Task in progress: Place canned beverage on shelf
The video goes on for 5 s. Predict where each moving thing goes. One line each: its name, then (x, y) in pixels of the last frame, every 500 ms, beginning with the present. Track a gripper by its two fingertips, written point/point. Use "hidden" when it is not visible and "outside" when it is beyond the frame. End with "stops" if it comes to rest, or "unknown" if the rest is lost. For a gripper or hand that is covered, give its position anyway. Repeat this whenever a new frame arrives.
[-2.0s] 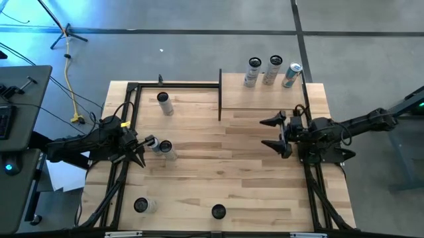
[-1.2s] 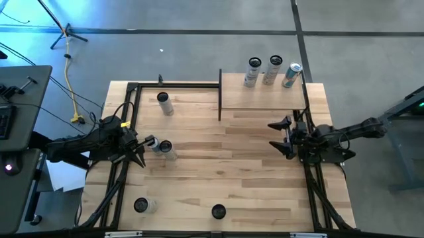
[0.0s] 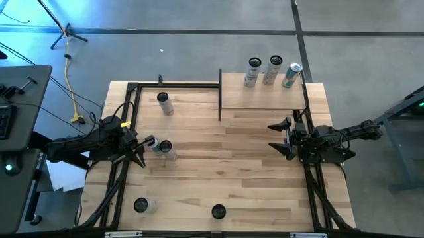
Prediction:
robot's left gripper: (144, 166)/(144, 166) (144, 166)/(144, 166) (156, 152)/(156, 152) (159, 130)/(159, 130) (170, 126)/(170, 126) (195, 116)/(195, 116) (198, 118)/(198, 118) (187, 107)/(187, 107) (179, 106)/(179, 106) (184, 110)/(184, 110) (186, 113)/(186, 113)

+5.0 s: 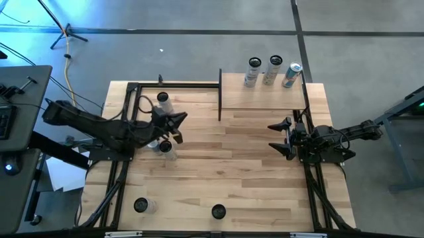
robot's left gripper: (186, 113)/(186, 113) (186, 104)/(186, 104) (171, 103)/(171, 103) (166, 102)/(166, 102) (162, 105)/(162, 105) (162, 106)/(164, 107) (157, 101)/(162, 104) (155, 94)/(162, 98) (159, 93)/(166, 98) (158, 88)/(164, 93) (157, 88)/(166, 94)

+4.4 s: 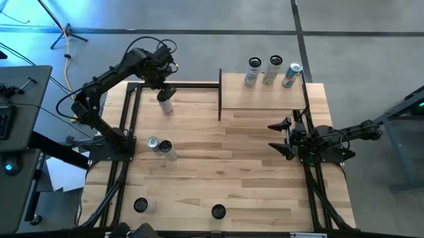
silver can with black top: (166, 104) (166, 104) (166, 104) (165, 104) (165, 103) (165, 103) (165, 103) (166, 103) (167, 106) (168, 109) (170, 112)
robot's left gripper: (159, 88)/(166, 94) (157, 88)/(165, 94) (156, 91)/(165, 98) (159, 92)/(168, 99) (156, 96)/(166, 103) (160, 93)/(169, 100) (157, 93)/(168, 99) (157, 93)/(169, 100) (160, 93)/(170, 99) (159, 96)/(166, 101) (167, 101)/(168, 109)

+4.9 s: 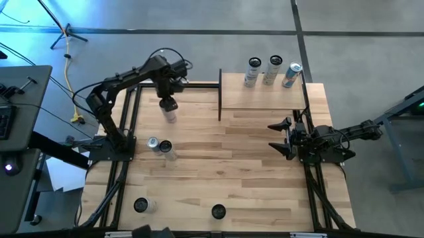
silver can with black top: (168, 111) (176, 116) (185, 121) (182, 126) (186, 122) (195, 120) stops
robot's left gripper: (165, 100)/(168, 108) (176, 100)/(171, 108) (191, 111)/(182, 116) (187, 119)/(177, 121) (189, 117)/(180, 119) (201, 114)/(191, 116) (200, 114)/(191, 117) (201, 117)/(191, 120) (203, 116)/(192, 121) (203, 115)/(191, 124) (193, 117)/(182, 130)

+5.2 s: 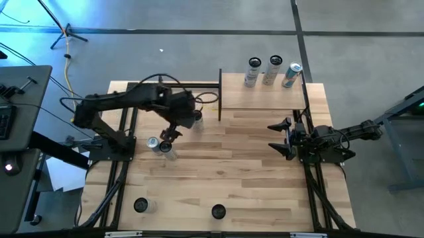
robot's left gripper: (189, 117)/(182, 133) (187, 100)/(198, 114) (190, 115)/(206, 121) (186, 120)/(201, 124) (188, 119)/(203, 123) (189, 115)/(204, 118) (188, 109)/(203, 111) (188, 110)/(203, 113) (189, 112)/(203, 114) (192, 110)/(201, 111) (196, 111)/(205, 112)

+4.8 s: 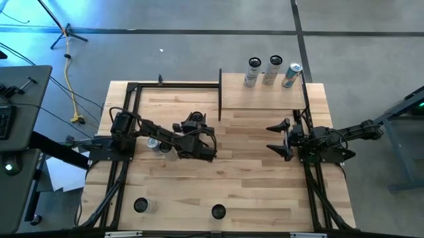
silver can with black top: (197, 122) (201, 114) (210, 104) (223, 86) (228, 75) (227, 70) (230, 71) stops
robot's left gripper: (193, 113)/(202, 114) (196, 104)/(206, 106) (207, 90)/(217, 94) (223, 72)/(232, 77) (229, 60)/(237, 66) (229, 55)/(236, 61) (233, 55)/(240, 60) stops

